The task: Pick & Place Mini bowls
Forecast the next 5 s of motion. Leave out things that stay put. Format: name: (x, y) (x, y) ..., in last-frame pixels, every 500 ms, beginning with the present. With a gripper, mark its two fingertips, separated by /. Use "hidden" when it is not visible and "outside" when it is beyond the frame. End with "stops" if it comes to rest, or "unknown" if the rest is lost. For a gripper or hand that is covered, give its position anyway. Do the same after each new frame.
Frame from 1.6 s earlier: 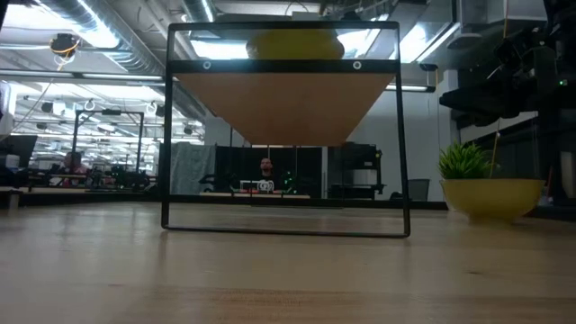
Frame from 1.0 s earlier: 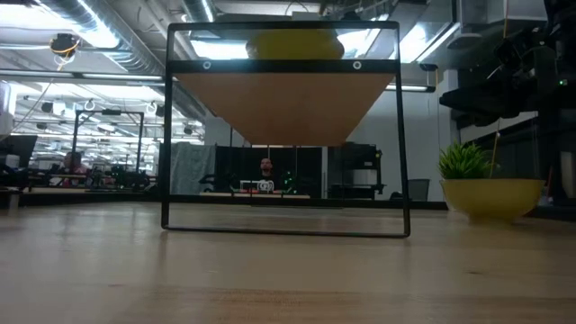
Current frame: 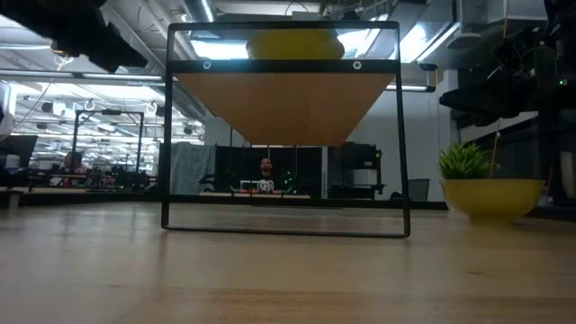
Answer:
robot's left gripper: (145, 63)/(142, 61) (159, 106)/(158, 104) (168, 114)/(167, 113) (163, 134)/(162, 133) (161, 141)/(161, 140) stops
robot's right gripper: (442, 100)/(440, 102) (442, 100)/(440, 102) (442, 100)/(440, 102) (442, 100)/(440, 102) (442, 100)/(440, 102) (442, 100)/(440, 102) (442, 100)/(440, 102) (441, 66)/(439, 74) outside outside outside

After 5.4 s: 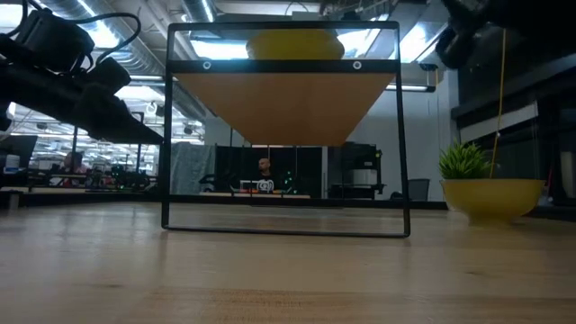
yellow mini bowl: (492, 200) (492, 200) (492, 200) (492, 200) (492, 200) (492, 200) (496, 195) (506, 182) (476, 144) (407, 85) (369, 26)
robot's right gripper: outside outside/(436, 20) (466, 77)/(469, 101) (469, 164)/(476, 171) (479, 193)/(483, 194) (484, 204)/(486, 202) (481, 202)/(482, 202) (493, 181)/(494, 181) (462, 136)/(463, 136) (394, 68)/(395, 69) (373, 1)/(373, 1)

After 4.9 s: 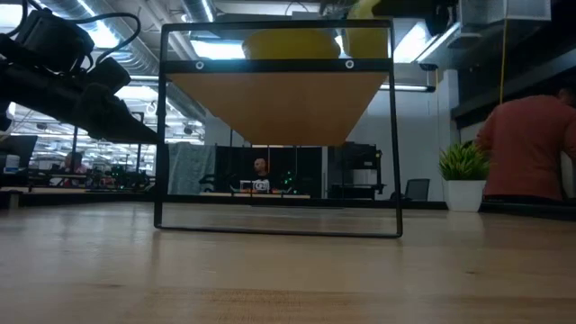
yellow mini bowl: (371, 30) (357, 13) (334, 0) (328, 0) (328, 0) (329, 0) (324, 1) (300, 0) (302, 9) (305, 13) (307, 16)
robot's right gripper: (372, 7)/(373, 8) outside outside outside outside outside outside outside outside outside outside

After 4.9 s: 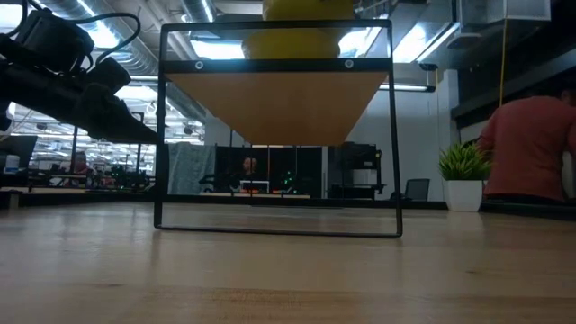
yellow mini bowl: (308, 15) (304, 18) (299, 22) (298, 27) (294, 33) (291, 36) stops
robot's right gripper: outside outside (300, 14)/(300, 14) (300, 13)/(299, 15) (290, 4)/(289, 8) outside outside outside outside outside outside

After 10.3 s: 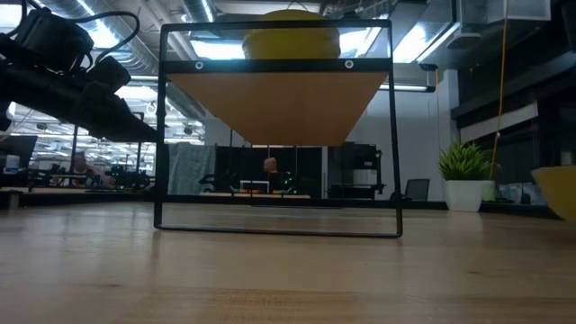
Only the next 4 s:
yellow mini bowl: (572, 193) (554, 196) (533, 197) (521, 191) (497, 164) (441, 73) (389, 0) (353, 0) (314, 0)
robot's right gripper: outside outside (569, 202)/(562, 200) (548, 195)/(545, 194) (513, 169)/(512, 169) (467, 25)/(466, 25) outside outside outside

